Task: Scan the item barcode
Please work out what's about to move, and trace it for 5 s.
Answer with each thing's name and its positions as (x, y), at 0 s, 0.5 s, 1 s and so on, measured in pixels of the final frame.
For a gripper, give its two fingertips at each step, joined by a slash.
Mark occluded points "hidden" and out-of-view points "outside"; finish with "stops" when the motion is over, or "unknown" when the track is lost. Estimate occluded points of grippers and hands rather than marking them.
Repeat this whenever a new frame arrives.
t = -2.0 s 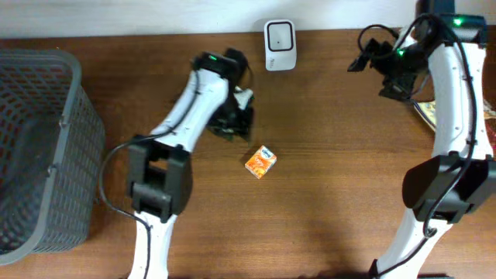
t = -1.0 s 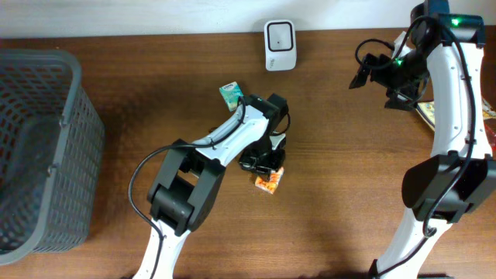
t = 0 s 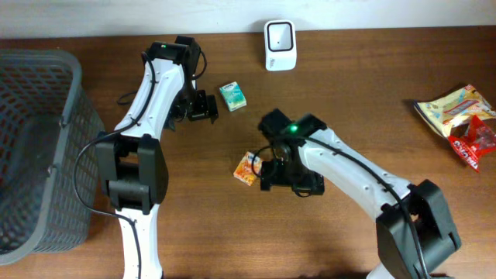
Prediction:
orange tissue pack: (249, 168) (249, 169) (288, 174) (315, 179) (315, 181) (304, 185) (302, 185) (301, 182) (295, 179) (272, 186) (253, 208)
robot's left gripper: (177, 129)/(212, 122) (177, 129)/(212, 122) (177, 129)/(212, 122) (187, 129)/(222, 124) (187, 129)/(222, 124) (191, 130)/(222, 126) (234, 144)/(252, 144) (298, 186)/(298, 186) (251, 155)/(251, 155) (225, 150)/(225, 150) (216, 148)/(216, 148)
robot's right gripper: (270, 189)/(307, 193) (251, 170)/(267, 176) (297, 168)/(298, 168) (315, 173)/(315, 173) (319, 181)/(319, 181) (280, 157)/(292, 156) (334, 135)/(374, 138) (363, 132)/(400, 143) (322, 173)/(331, 179) (285, 173)/(285, 173) (254, 216)/(254, 216)

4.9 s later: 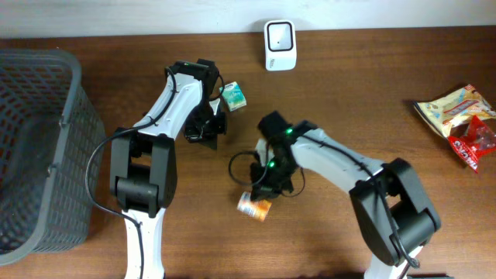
orange tissue pack: (254, 206) (250, 216) (251, 177) (253, 149) (261, 153) (274, 163) (274, 168) (273, 172) (272, 173) (274, 154) (281, 112)
robot's left gripper: (216, 149)/(216, 149) (211, 147)/(222, 146) (200, 146)/(233, 143) (203, 140)/(235, 137) (227, 142)/(240, 141) (210, 145)/(229, 144) (200, 146)/(232, 142) stops
robot's right gripper: (253, 200)/(253, 200) (244, 211)/(257, 201) (250, 176)/(250, 176) (257, 132)/(277, 130) (279, 125)/(302, 128) (270, 128)/(281, 123) (291, 170)/(293, 169) (275, 171)/(295, 166) (276, 170)/(280, 168) (280, 136)/(280, 136) (288, 108)/(288, 108)

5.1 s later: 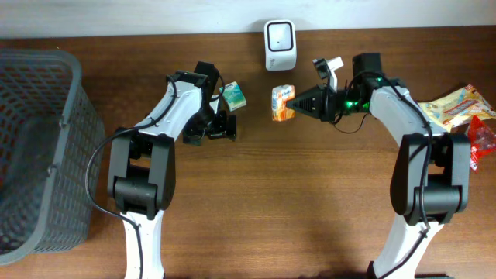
orange tissue pack: (283, 103) (285, 101) (353, 113) hidden hidden hidden hidden hidden hidden hidden hidden
teal tissue pack: (233, 96) (233, 96) (233, 96) (233, 96) (233, 96) (233, 96) (233, 96) (236, 102) (248, 130) (261, 157) (263, 163)
robot's left gripper: (202, 144)/(234, 140) (203, 143)/(235, 139) (207, 141)/(239, 138) (208, 138)/(240, 135) (208, 138)/(240, 135) (208, 138)/(240, 135) (219, 96)/(240, 93) (231, 100)/(232, 100) (261, 161)/(265, 161) (191, 124)/(225, 117) (182, 119)/(216, 111)
robot's right gripper: (288, 103)/(288, 103) (293, 105)/(293, 105) (359, 109)/(359, 109) (286, 37)/(286, 37) (311, 40)/(312, 40) (452, 100)/(487, 113) (345, 86)/(371, 102) stops

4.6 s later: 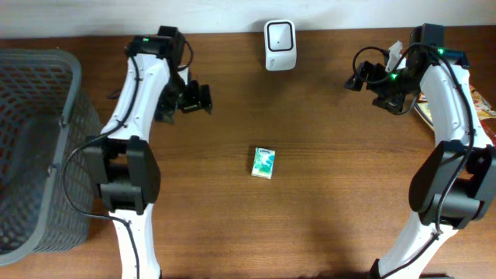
teal tissue pack: (263, 163) (263, 163) (263, 163) (263, 163) (263, 163) (263, 163) hidden (239, 150) (238, 172) (226, 176) (248, 151)
robot's left gripper: (177, 122)/(211, 113) (186, 119)/(220, 112) (179, 110)/(213, 101) (152, 109)/(186, 97) stops
robot's right gripper: (346, 86)/(372, 102) (346, 84)/(372, 100) (326, 100)/(353, 115) (303, 104)/(332, 114) (294, 110)/(325, 121) (247, 165)/(263, 162) (263, 166)/(264, 166) (236, 156)/(236, 157) (247, 166)/(259, 166) (234, 167)/(247, 165) (255, 143)/(255, 143)

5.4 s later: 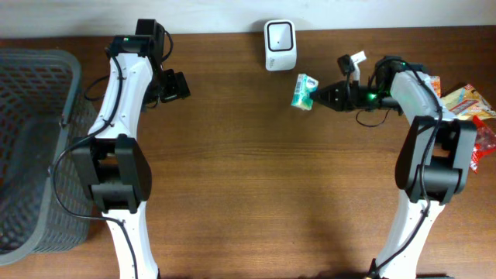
teal tissue pack: (305, 91) (297, 88) hidden hidden (449, 99) (447, 89) stops
robot's left gripper: (148, 109)/(182, 98) (148, 109)/(182, 98) (148, 110)/(182, 98) (148, 109)/(182, 98) (148, 109)/(183, 98) (148, 109)/(183, 98) (148, 109)/(183, 98) (148, 109)/(183, 98) (148, 109)/(183, 98) (148, 109)/(182, 98) (134, 107)/(178, 105)
robot's right gripper: (311, 97)/(311, 97) (304, 90)/(304, 90) (304, 34)/(305, 34) (379, 32)/(379, 33) (454, 88)/(476, 114) (352, 156)/(396, 169) (368, 166)/(411, 177) (358, 164)/(394, 168) stops

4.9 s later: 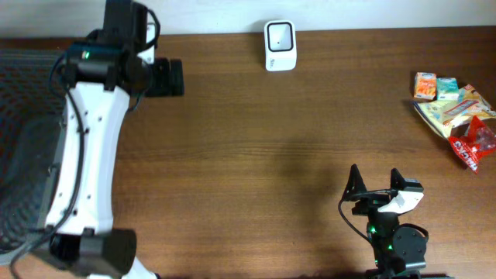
robot's left gripper: (133, 86)/(178, 83) (138, 171)/(180, 173) (135, 172)/(175, 172) (132, 182)/(171, 179) (131, 182)/(170, 178) (121, 178)/(163, 174) stops

